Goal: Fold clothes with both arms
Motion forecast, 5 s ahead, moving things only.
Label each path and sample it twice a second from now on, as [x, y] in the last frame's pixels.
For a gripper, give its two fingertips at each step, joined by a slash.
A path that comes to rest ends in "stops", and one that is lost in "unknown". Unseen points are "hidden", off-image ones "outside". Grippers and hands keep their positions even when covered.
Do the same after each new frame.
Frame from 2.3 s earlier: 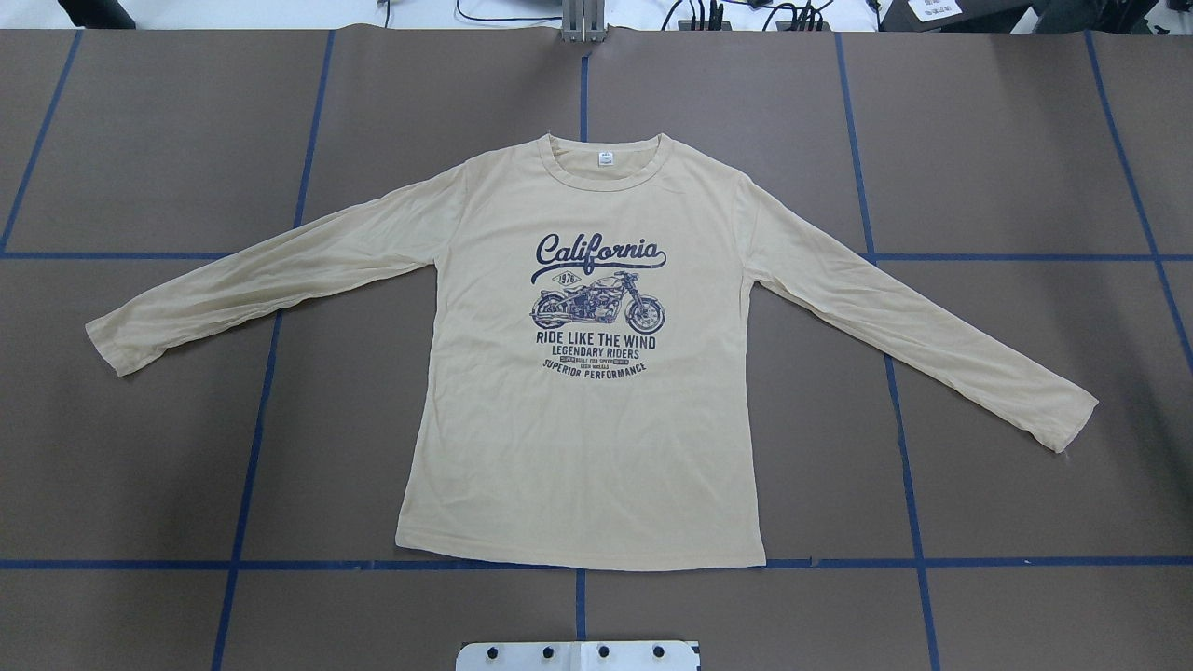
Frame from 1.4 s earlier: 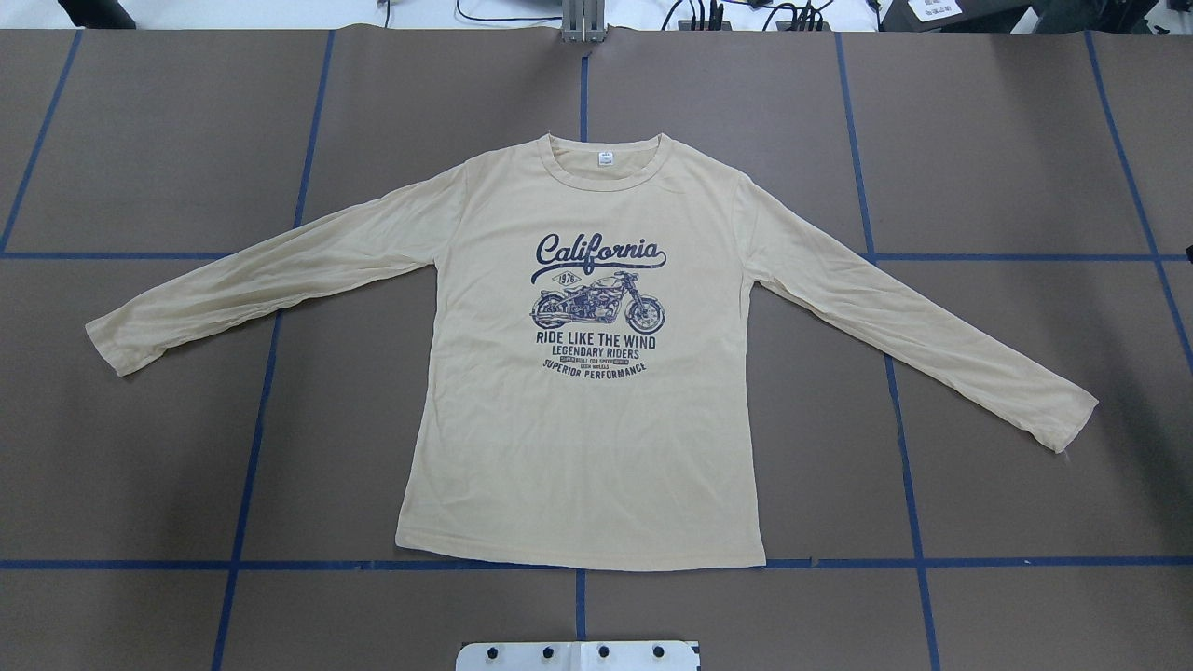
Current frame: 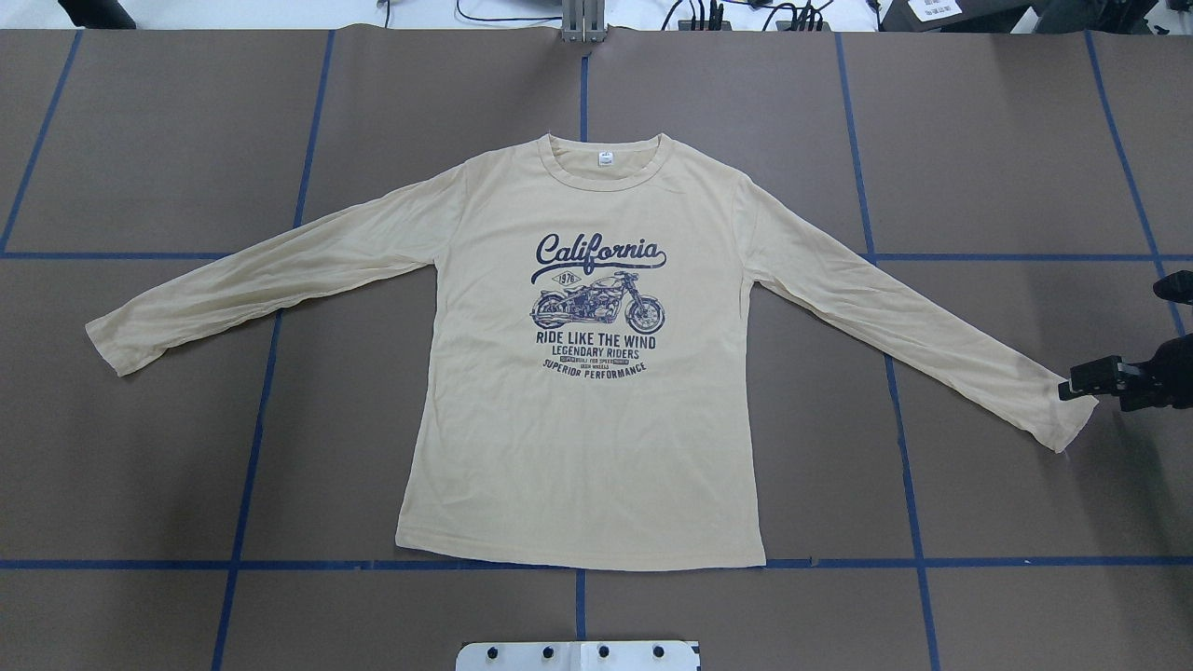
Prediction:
cream long-sleeve shirt: [589, 352] [589, 352] [589, 352] [589, 352] [586, 352] [577, 351] [564, 349] [553, 350] stops
robot's right gripper: [1061, 393]/[1121, 403] [1064, 396]/[1112, 405] [1070, 401]/[1104, 407] [1083, 404]/[1084, 404] [1062, 386]/[1063, 386] [952, 295]/[953, 296] [792, 195]/[793, 196] [599, 168]/[600, 169] [466, 173]/[468, 174] [431, 175]/[433, 175] [363, 141]/[419, 164]

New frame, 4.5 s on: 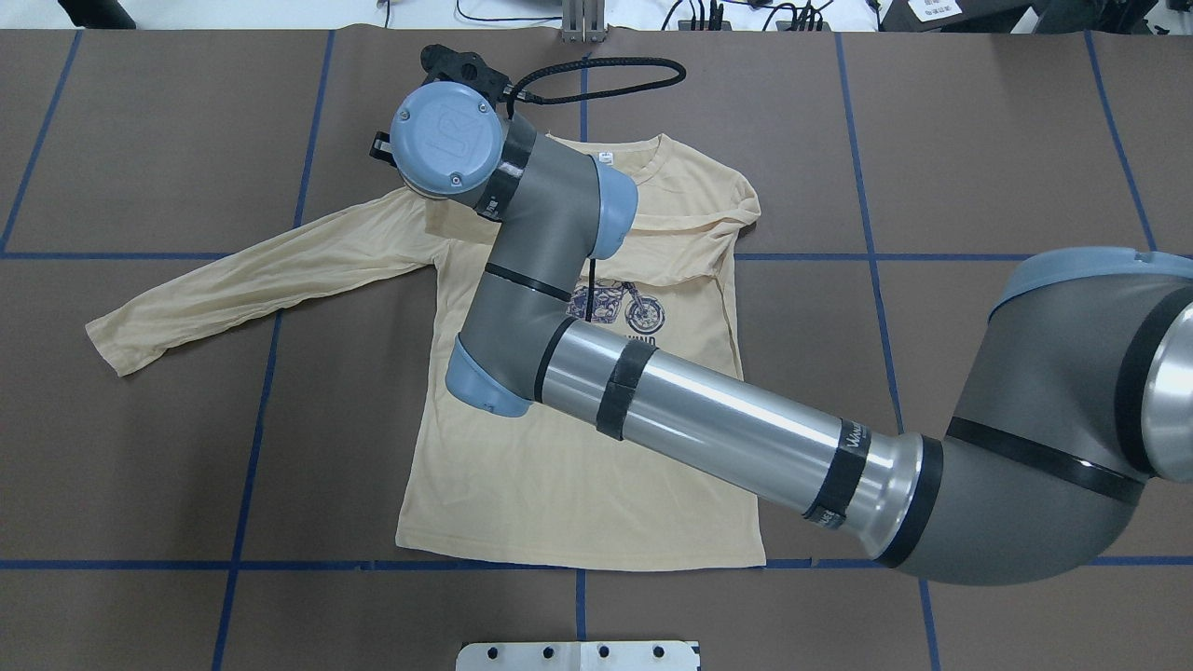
robot's left gripper: outside outside outside/[41, 258] [77, 277]/[133, 292] [46, 303]/[100, 322] [48, 312]/[95, 328] [56, 315]/[98, 330] [69, 321]/[108, 335] [80, 328]/[116, 341] [91, 331]/[116, 340] [128, 329]/[129, 329]
robot's right gripper: [430, 174]/[432, 175] [359, 139]/[418, 163] [443, 164]/[511, 197] [623, 197]/[687, 225] [706, 211]/[771, 238] [723, 215]/[787, 242] [738, 222]/[803, 248] stops

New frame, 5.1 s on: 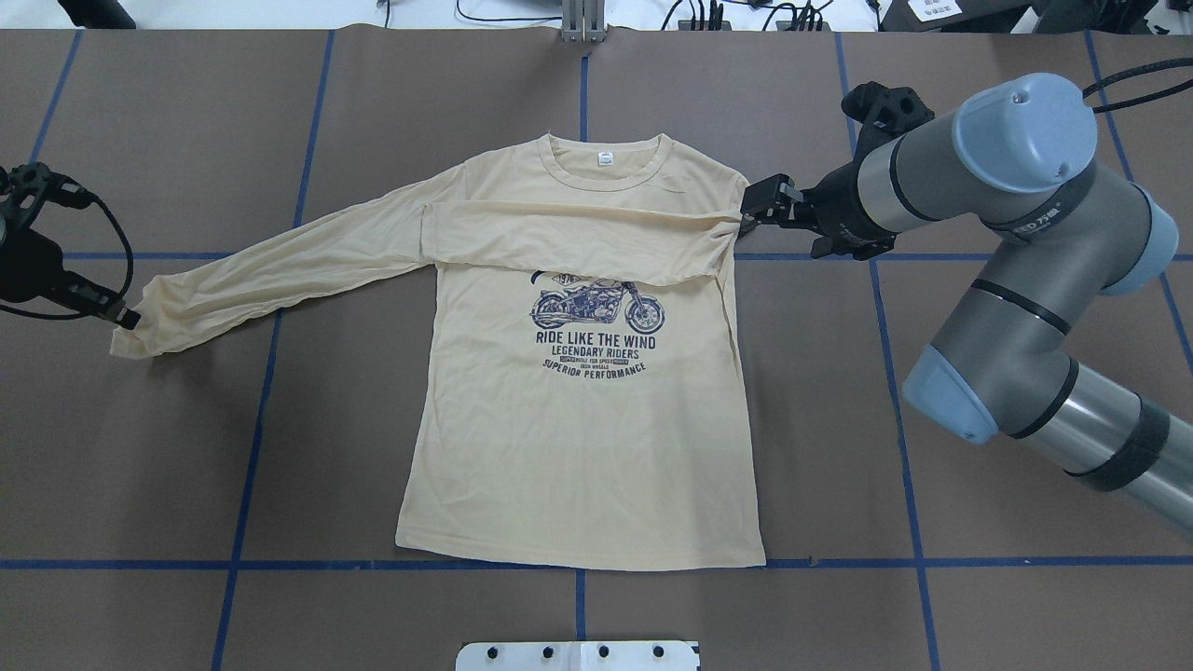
cream long-sleeve shirt: [550, 352] [565, 352] [574, 353] [582, 354] stops
robot's left gripper: [136, 323]/[137, 323] [268, 278]/[270, 277] [462, 255]/[464, 254] [577, 179]/[579, 178] [663, 146]/[664, 145] [703, 153]/[705, 152] [720, 167]/[745, 144] [680, 209]/[736, 161] [544, 259]/[599, 235] [406, 264]/[460, 254] [374, 277]/[428, 264]
robot's right gripper: [746, 224]/[810, 250] [804, 250]/[869, 266] [918, 276]/[985, 279] [967, 293]/[1034, 291] [971, 296]/[1039, 294] [974, 298]/[1042, 297] [974, 300]/[1042, 299] [892, 322]/[955, 333] [754, 397]/[813, 427] [715, 509]/[773, 545] [725, 533]/[776, 564]

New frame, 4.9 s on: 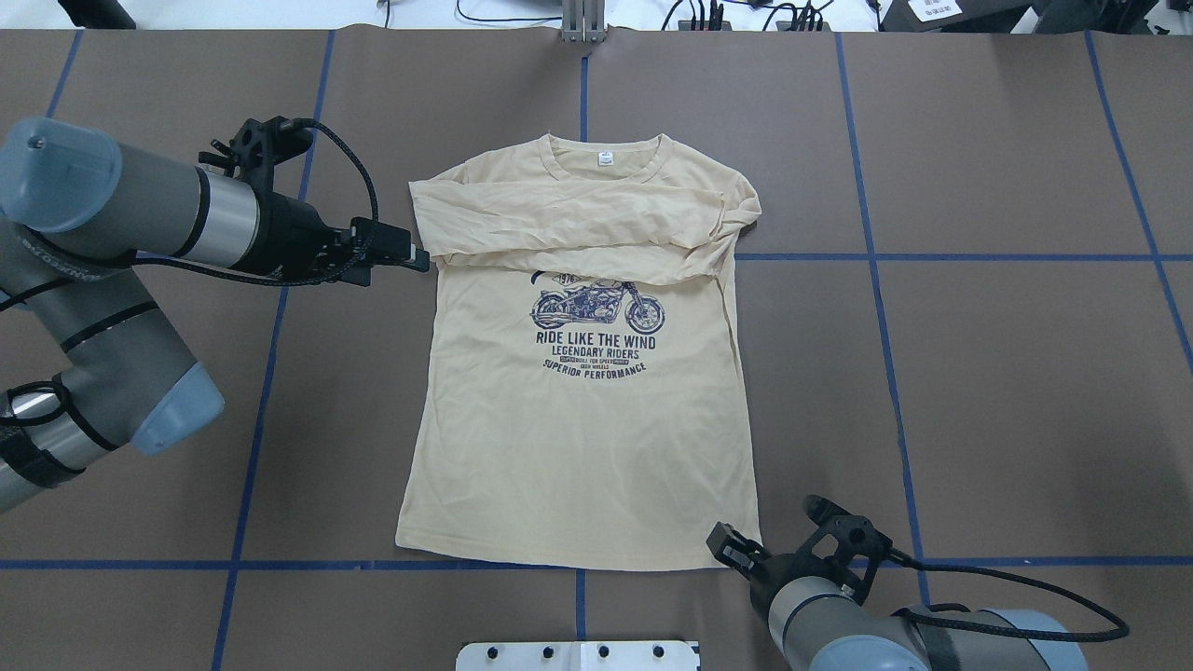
robot's left gripper: [375, 277]/[428, 264] [374, 279]/[427, 266] [374, 280]/[428, 266] [391, 310]/[442, 287] [411, 421]/[472, 399] [377, 507]/[442, 484] [377, 535]/[435, 515] [384, 534]/[427, 519] [391, 535]/[422, 524] stops
robot's right gripper: [725, 532]/[777, 564] [729, 537]/[765, 560] [743, 542]/[757, 551] [754, 553]/[756, 554] stops

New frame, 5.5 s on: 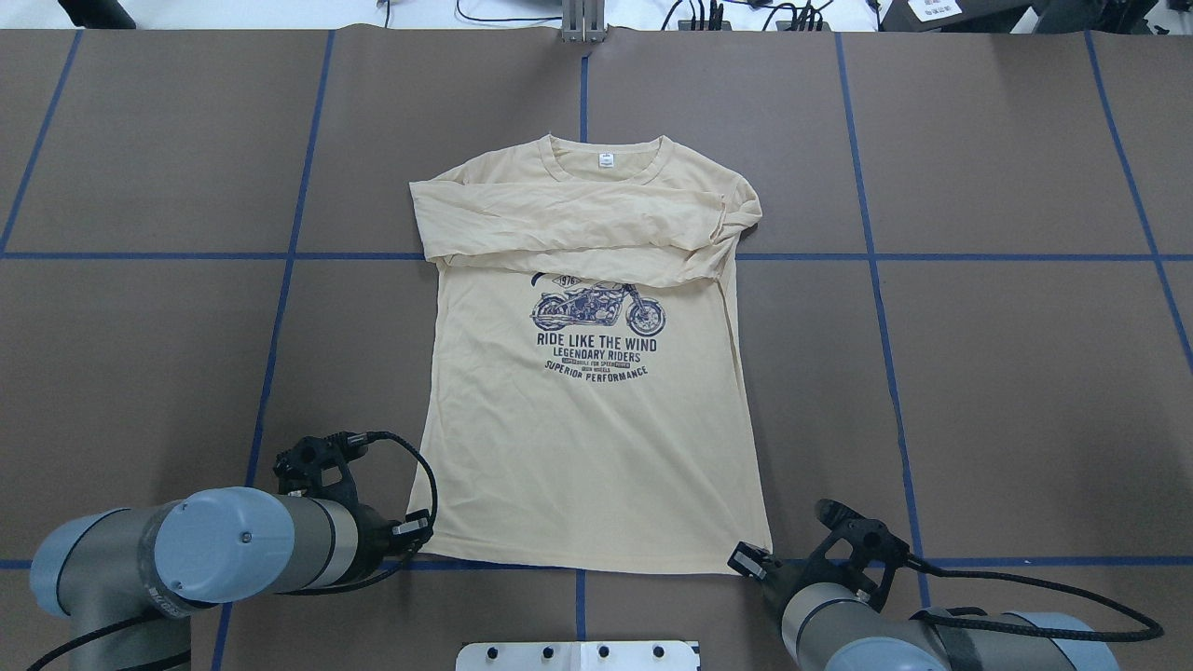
cream long-sleeve shirt: [587, 358] [589, 361] [590, 364] [591, 386] [592, 416] [588, 402] [583, 356] [580, 318] [577, 303] stops
robot's left gripper: [400, 544]/[420, 537] [409, 549]/[415, 547] [415, 560]/[416, 560] [427, 607]/[428, 606] [423, 635]/[425, 634] [441, 590]/[443, 589] [421, 437]/[422, 436] [388, 312]/[389, 311] [387, 264]/[388, 264] [397, 236]/[398, 236] [392, 236]/[393, 236]
robot's right gripper: [762, 558]/[764, 559] [762, 558]/[764, 559] [763, 557]/[764, 558] [770, 564]/[772, 565] [787, 595]/[788, 596] [781, 548]/[783, 549] [752, 409]/[754, 410] [786, 277]/[787, 278] [752, 199]/[754, 200] [728, 172]/[729, 173] [708, 175]/[709, 175]

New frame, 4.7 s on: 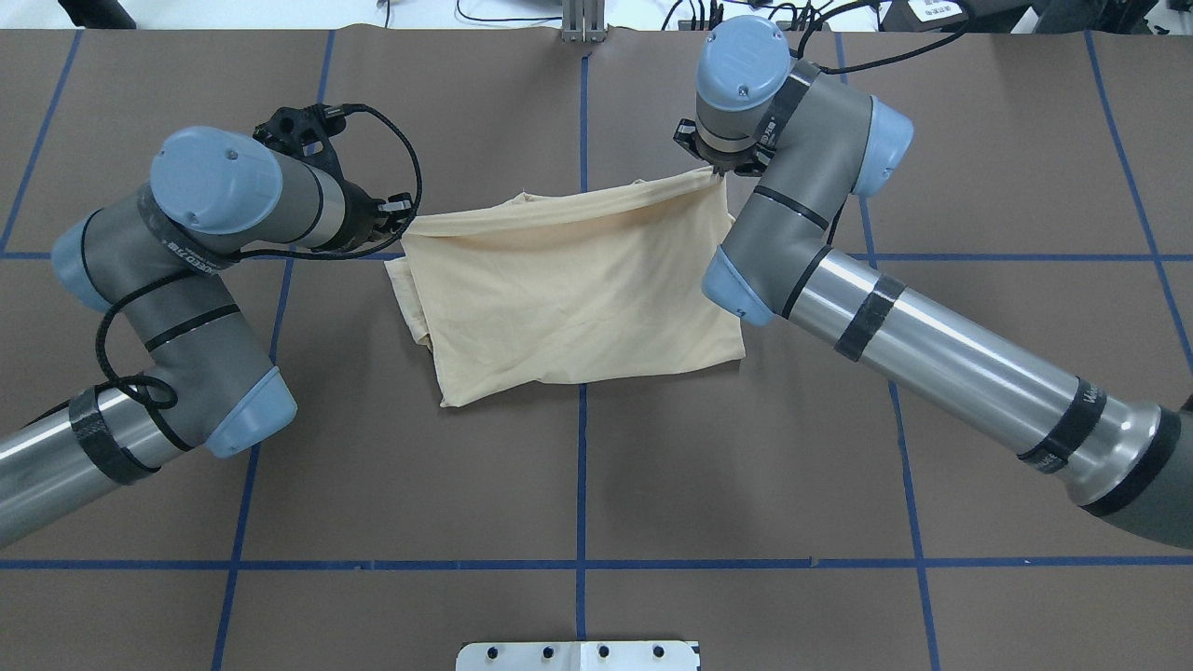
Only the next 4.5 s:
robot's left gripper: [395, 234]/[397, 233] [394, 236]/[395, 236] [399, 235]/[402, 234] [382, 230]/[417, 218] [371, 210]/[432, 187] [372, 203]/[433, 180] [373, 205]/[434, 182] [369, 207]/[430, 184] stops
robot's right gripper: [720, 169]/[721, 170] [707, 179]/[709, 180] [698, 179]/[708, 183] [674, 170]/[732, 192] [698, 203]/[760, 238] [700, 297]/[761, 336] [714, 330]/[773, 366] [718, 345]/[771, 383] [727, 357]/[759, 381] [741, 360]/[746, 364]

